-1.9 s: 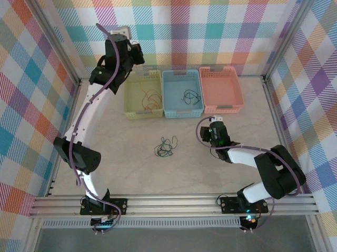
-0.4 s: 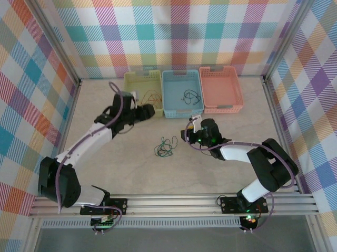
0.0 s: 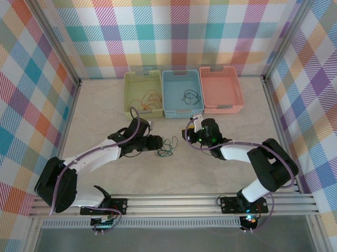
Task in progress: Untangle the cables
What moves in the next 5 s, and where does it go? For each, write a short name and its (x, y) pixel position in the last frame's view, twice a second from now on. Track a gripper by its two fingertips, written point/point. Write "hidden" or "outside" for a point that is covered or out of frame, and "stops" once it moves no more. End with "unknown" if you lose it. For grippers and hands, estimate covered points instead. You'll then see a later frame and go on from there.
green cable: (165, 148) (165, 148) (168, 131) (168, 137) (169, 138) (167, 138) (154, 138) (151, 136) (160, 141) (163, 142) (163, 141)
thin black cable: (167, 145) (167, 145) (168, 131) (169, 134) (171, 135) (172, 136) (175, 135) (175, 131) stops
robot's left gripper: (153, 144)/(161, 143) (161, 149)/(164, 149) (166, 132)/(167, 132) (167, 138)/(167, 138) (167, 141)/(168, 141) (163, 138)/(163, 138) (149, 140)/(150, 140) (144, 132)/(145, 132) (157, 139)/(157, 139) stops
robot's right gripper: (182, 130)/(187, 128) (182, 130)/(188, 128) (185, 128)/(190, 125) (180, 130)/(186, 124) (170, 136)/(175, 129) (176, 129)/(177, 128) (174, 125)/(175, 125) (186, 127)/(188, 126) (183, 130)/(190, 125) (173, 140)/(178, 131) (168, 139)/(171, 133)

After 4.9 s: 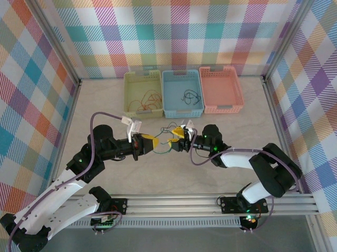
green cable: (163, 142) (162, 140) (180, 139) (180, 139) (180, 138) (181, 138) (181, 137) (180, 132) (174, 133) (173, 136) (177, 139)
robot's left gripper: (159, 140)/(159, 140) (156, 142)/(156, 142) (151, 146)/(161, 147) (157, 150)/(164, 149) (175, 149)/(180, 151) (178, 144)/(184, 145) (179, 145)/(183, 146) (182, 144)/(182, 144) (164, 141)/(165, 142) (155, 137)/(155, 137) (157, 132)/(157, 132)
robot's right gripper: (168, 140)/(172, 132) (180, 126)/(181, 126) (194, 122)/(194, 122) (195, 123)/(195, 123) (196, 123)/(196, 123) (196, 123)/(196, 123) (196, 123)/(196, 123) (197, 122)/(197, 122) (201, 124)/(202, 124) stops

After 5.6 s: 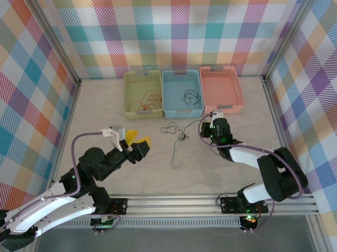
robot's left gripper: (139, 132)/(150, 138) (137, 146)/(153, 148) (163, 162)/(176, 159) (176, 173)/(188, 169) (178, 170)/(191, 163) (180, 170)/(191, 160) (183, 174)/(192, 162) (185, 175)/(193, 164) (189, 170)/(194, 159) (182, 166)/(186, 155) (177, 163)/(180, 154)
robot's right gripper: (204, 123)/(204, 123) (198, 125)/(199, 125) (197, 124)/(198, 124) stops

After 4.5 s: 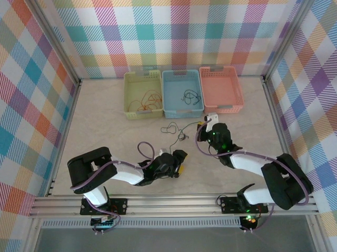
green cable: (180, 143) (178, 142) (177, 141) (173, 139) (169, 137) (173, 131) (194, 104) (208, 87) (216, 80) (215, 82) (215, 86)
robot's left gripper: (182, 166)/(186, 155) (177, 163)/(180, 154) (172, 162)/(174, 157) (163, 163)/(163, 162) (137, 156)/(138, 156) (134, 157)/(139, 156) (128, 153)/(144, 153) (127, 153)/(143, 155) (125, 156)/(141, 158) stops
robot's right gripper: (199, 124)/(199, 123) (198, 123)/(199, 122) (198, 123)/(199, 123) (202, 122)/(203, 121) (211, 123)/(211, 123) (209, 124)/(210, 124) (221, 96)/(221, 97) (241, 71)/(242, 72) (252, 68)/(252, 68) (245, 76)/(245, 76) (233, 76)/(239, 78)

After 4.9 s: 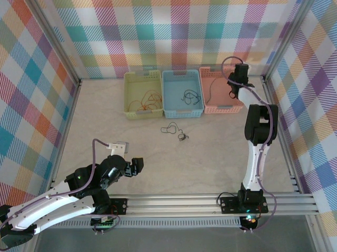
robot's left gripper: (125, 156)/(141, 158) (127, 157)/(142, 159) (135, 153)/(151, 155) (147, 141)/(161, 141) (150, 141)/(164, 141) (147, 139)/(161, 139) (147, 140)/(161, 140) (150, 143)/(164, 143) (154, 141)/(167, 143) (158, 142)/(169, 144) (159, 142)/(170, 144)
robot's right gripper: (234, 77)/(239, 79) (231, 80)/(237, 82) (218, 96)/(224, 98) (187, 125)/(194, 124) (178, 138)/(184, 134) (182, 139)/(182, 138) (182, 135)/(182, 135) (182, 134)/(182, 133) (183, 128)/(183, 127) (184, 123)/(185, 123) (183, 112)/(183, 111)

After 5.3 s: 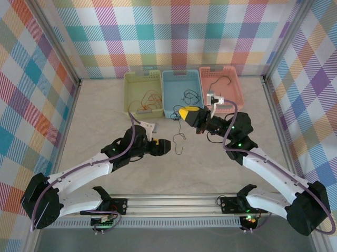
thin black cable: (177, 125) (169, 122) (167, 128) (165, 125) (169, 125) (174, 125) (172, 128) (167, 130) (164, 135) (161, 145) (161, 150)
robot's left gripper: (159, 141)/(170, 143) (161, 141)/(172, 145) (161, 141)/(172, 144) (163, 142)/(170, 144) (166, 143)/(166, 143) (151, 136)/(151, 136) (125, 133)/(125, 133) (124, 135)/(124, 134) (126, 135)/(126, 135) (139, 135)/(139, 135) (150, 138)/(150, 138)
robot's right gripper: (180, 110)/(180, 110) (172, 112)/(172, 111) (168, 115)/(168, 115) (166, 115)/(166, 115) (166, 117)/(166, 116) (197, 111)/(197, 111) (205, 126)/(206, 126) (205, 128)/(205, 128) (203, 128)/(210, 125) (179, 137)/(184, 130) (160, 148)/(161, 137)

